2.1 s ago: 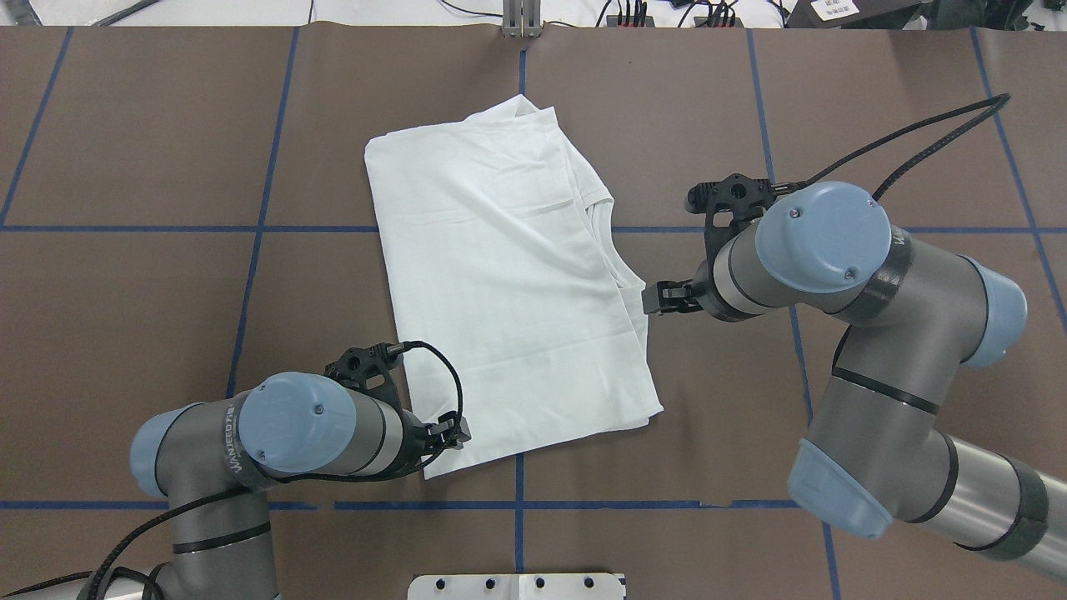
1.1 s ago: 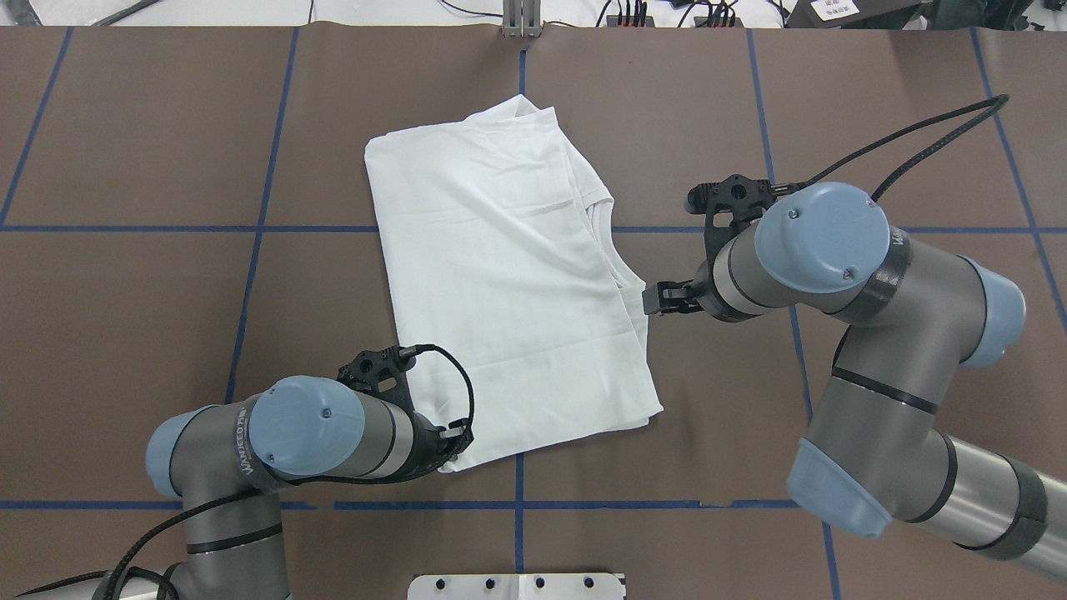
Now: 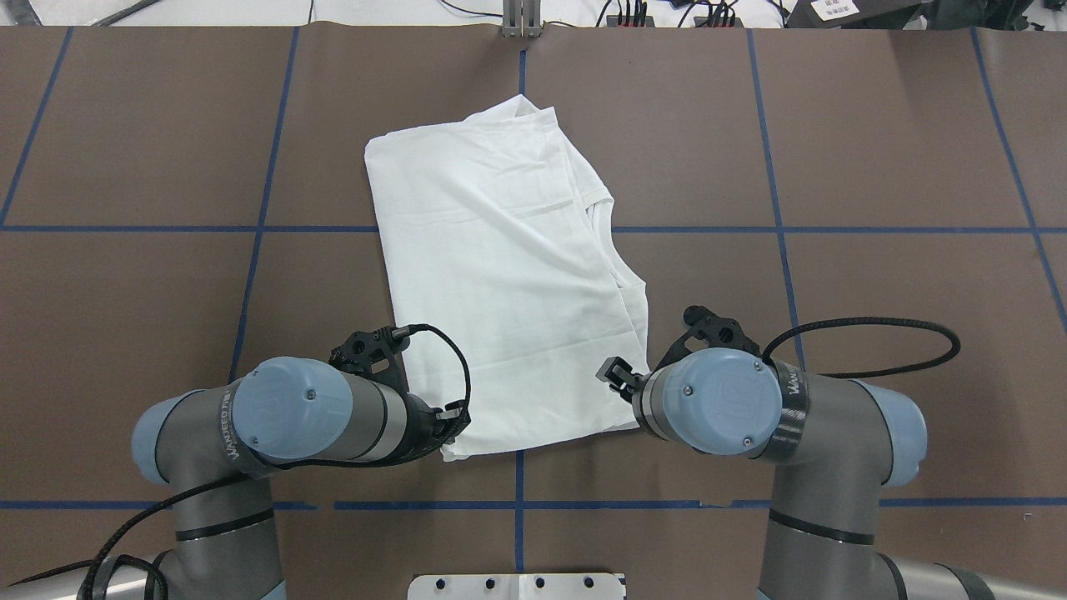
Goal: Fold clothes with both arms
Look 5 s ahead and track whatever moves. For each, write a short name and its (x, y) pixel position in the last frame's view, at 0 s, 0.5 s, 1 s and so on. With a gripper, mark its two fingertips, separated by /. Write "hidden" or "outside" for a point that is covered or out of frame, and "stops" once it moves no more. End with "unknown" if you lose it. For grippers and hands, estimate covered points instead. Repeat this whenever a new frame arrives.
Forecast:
white shirt: (507, 285) (507, 285) (507, 285) (507, 285) (507, 285) (507, 285) (508, 301) (510, 333) (510, 336) (507, 304) (500, 289)
robot's left gripper: (450, 436)/(451, 435) (449, 435)/(450, 434) (450, 435)/(451, 435) (450, 435)/(451, 435) (449, 435)/(451, 435) (450, 436)/(451, 435) (447, 438)/(449, 438) (426, 458)/(428, 458) (404, 428)/(406, 428) (400, 329)/(402, 329) (391, 243)/(392, 243)
robot's right gripper: (618, 386)/(672, 425) (614, 409)/(656, 454) (605, 402)/(643, 448) (596, 397)/(627, 438) (595, 399)/(622, 435) (607, 411)/(608, 413) (609, 410)/(610, 411) (618, 456)/(619, 457) (620, 460)/(621, 462) (602, 369)/(603, 370) (574, 266)/(575, 267)

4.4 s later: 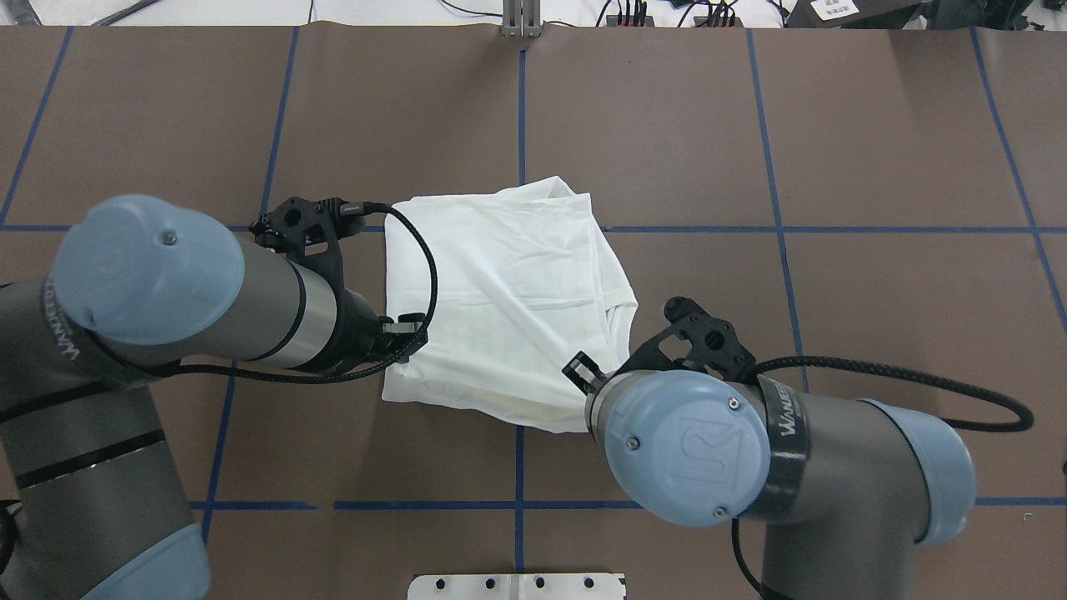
white shirt: (509, 307) (501, 292) (495, 276) (491, 266) (490, 260) stops
robot's left gripper: (402, 346)/(403, 346) (392, 257)/(393, 257) (398, 198)/(400, 198) (409, 177)/(410, 177) (417, 171)/(419, 171) (416, 168)/(417, 168) (403, 158)/(422, 158) (375, 168)/(431, 173) (343, 166)/(400, 178) (204, 102)/(262, 133) outside/(53, 119)
robot's right gripper: (606, 390)/(607, 392) (578, 282)/(579, 283) (558, 221)/(560, 222) (549, 209)/(551, 209) (550, 209)/(551, 209) (557, 200)/(559, 200) (559, 179)/(583, 193) (579, 161)/(635, 183) (652, 164)/(713, 173) (830, 168)/(896, 157) (1037, 204)/outside

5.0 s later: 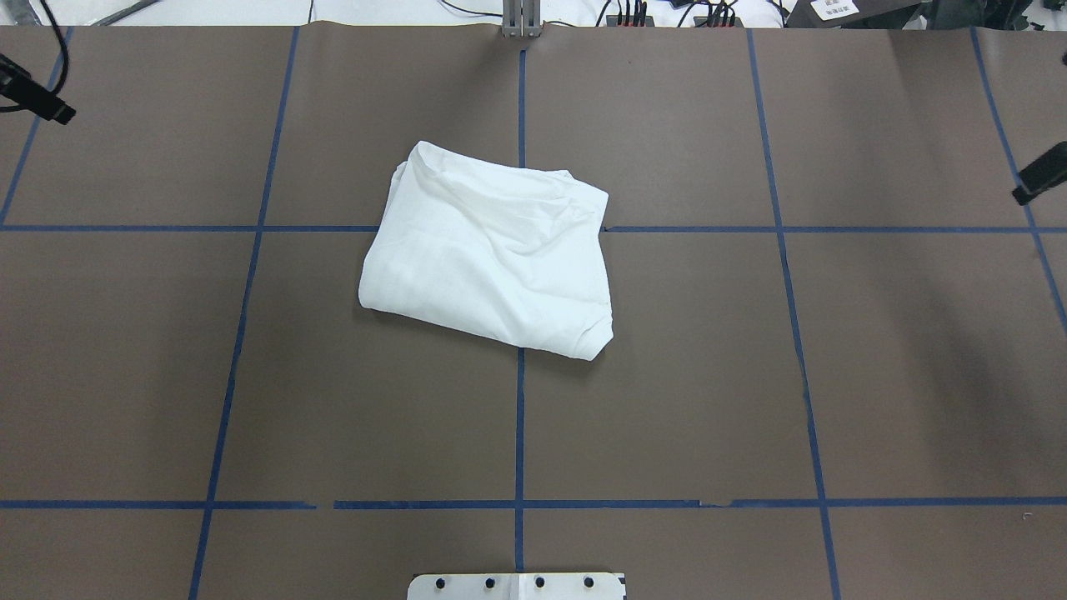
robot's left gripper: (11, 76)/(67, 117) outside outside outside stops
robot's right gripper: (1021, 200)/outside outside outside stops

